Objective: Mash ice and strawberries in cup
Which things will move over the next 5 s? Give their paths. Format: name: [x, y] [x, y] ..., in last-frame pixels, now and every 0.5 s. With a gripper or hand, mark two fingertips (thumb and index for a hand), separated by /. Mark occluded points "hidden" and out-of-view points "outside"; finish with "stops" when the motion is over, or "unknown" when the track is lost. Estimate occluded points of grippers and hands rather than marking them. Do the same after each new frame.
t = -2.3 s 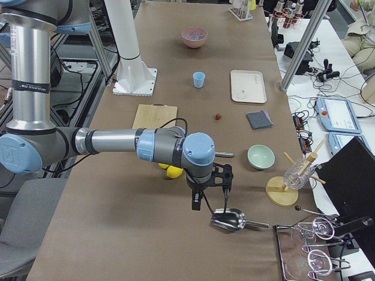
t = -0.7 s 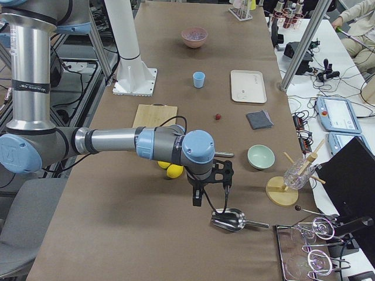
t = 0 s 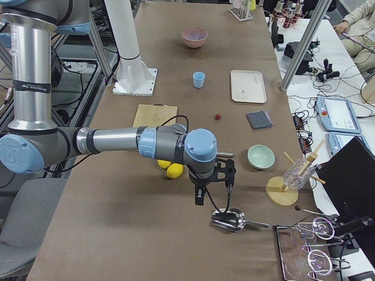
human hand on the left: [342, 31]/[336, 33] [344, 33]/[338, 34] [345, 34]/[340, 36] [346, 35]/[341, 37] [348, 36]/[342, 38] [348, 37]/[342, 38] [347, 37]/[342, 39] [352, 36]/[347, 38] [354, 35]/[350, 37] stops
robot's left gripper: outside outside outside outside outside outside outside outside/[214, 1] [206, 6]/[205, 11] [199, 19]/[199, 25] [197, 27]/[198, 33]
robot's right gripper: [202, 177]/[201, 200] [203, 177]/[201, 200] [203, 177]/[202, 200] [203, 177]/[202, 199] [205, 175]/[203, 198] [205, 173]/[204, 196] [206, 173]/[205, 195] stops

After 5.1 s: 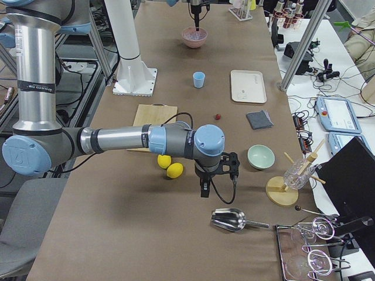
clear ice cube: [193, 39] [193, 39] [193, 39] [193, 39] [193, 39] [193, 39] [193, 39] [193, 39] [194, 38] [196, 34] [199, 30]
robot's left gripper: [198, 28]/[198, 34] [199, 33]/[199, 38] [198, 35]/[199, 40] [196, 35]/[197, 41] [194, 35]/[195, 41] [193, 37]/[193, 43] [193, 37]/[193, 43] [193, 38]/[194, 43] [194, 40]/[194, 42] [196, 37]/[196, 39] [199, 30]/[199, 31]

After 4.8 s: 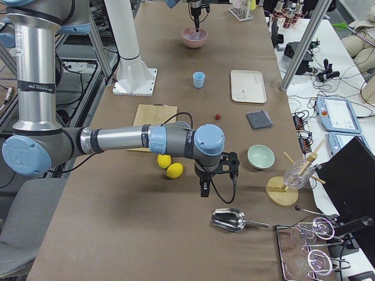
clear ice cube: [197, 31] [202, 28] [203, 40] [203, 53] [202, 64] [200, 73] hidden hidden hidden hidden hidden
human hand on the right: outside outside outside outside outside outside outside outside [371, 43]/[371, 47] [362, 43]/[363, 47] [353, 39]/[353, 44]
robot's left gripper: [198, 32]/[198, 34] [202, 29]/[202, 31] [205, 41]/[206, 42] [204, 57]/[205, 58] [202, 68]/[202, 70] [201, 75]/[201, 76] [200, 74]/[201, 76] [200, 58]/[201, 63] [204, 40]/[201, 47] [208, 27]/[203, 34] [211, 27]/[205, 34]

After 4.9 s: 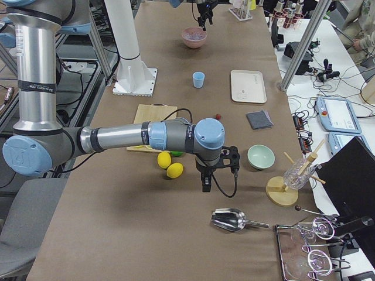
clear ice cube: [195, 38] [195, 38] [195, 38] [195, 38] [195, 38] [195, 38] [195, 38] [196, 36] [197, 33] [201, 36] [206, 44]
human hand on the left: outside outside outside outside outside outside outside outside [98, 16]/[101, 21] [94, 29]/[95, 34] [84, 53]/[84, 57]
human hand on the right: [355, 43]/[355, 48] [341, 12]/[340, 17] outside outside outside outside outside outside outside outside outside
robot's left gripper: [211, 27]/[205, 34] [208, 29]/[202, 35] [207, 31]/[201, 37] [204, 33]/[198, 39] [201, 35]/[196, 40] [199, 37]/[195, 41] [198, 38]/[194, 42] [197, 40]/[196, 41] [198, 37]/[196, 38] [203, 32]/[201, 33] [214, 39]/[213, 40]

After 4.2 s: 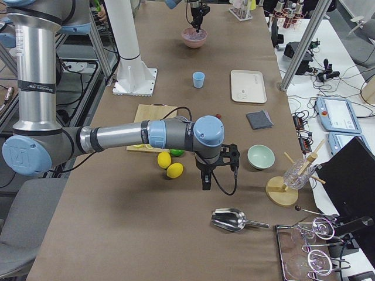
clear ice cube: [198, 32] [203, 39] [208, 47] [211, 55] [205, 63] [199, 70] hidden hidden hidden hidden hidden
human hand on the left: [98, 16]/[101, 21] [89, 40]/[90, 44] [80, 64]/[78, 68] [73, 84]/[69, 87] outside outside outside outside outside outside outside
robot's left gripper: [200, 34]/[198, 35] [208, 34]/[207, 36] [216, 43]/[216, 44] [210, 59]/[209, 60] [199, 69]/[199, 70] [197, 75]/[197, 76] [197, 75]/[195, 78] [202, 65]/[199, 71] [208, 41]/[204, 47] [201, 26]/[199, 32] [200, 28]/[200, 34]

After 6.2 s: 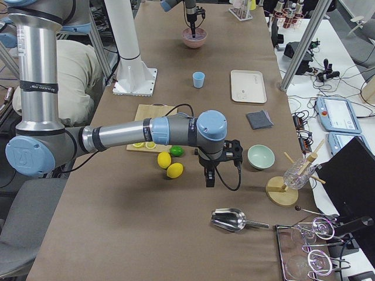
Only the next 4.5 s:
clear ice cube: [193, 37] [193, 37] [193, 37] [193, 37] [194, 36] [195, 35] [200, 30] [203, 30] [203, 46] [203, 62]
human hand on the left: outside outside outside [43, 187]/[32, 190] [43, 192]/[33, 195] [43, 197]/[34, 200] [41, 199]/[32, 202] [39, 201]/[30, 204] outside outside
robot's left gripper: [194, 35]/[194, 40] [194, 36]/[194, 40] [194, 37]/[194, 41] [193, 38]/[193, 42] [193, 39]/[193, 41] [195, 37]/[195, 38] [199, 30]/[199, 31] [204, 31]/[204, 32] [205, 47]/[205, 48] [203, 64]/[202, 66]

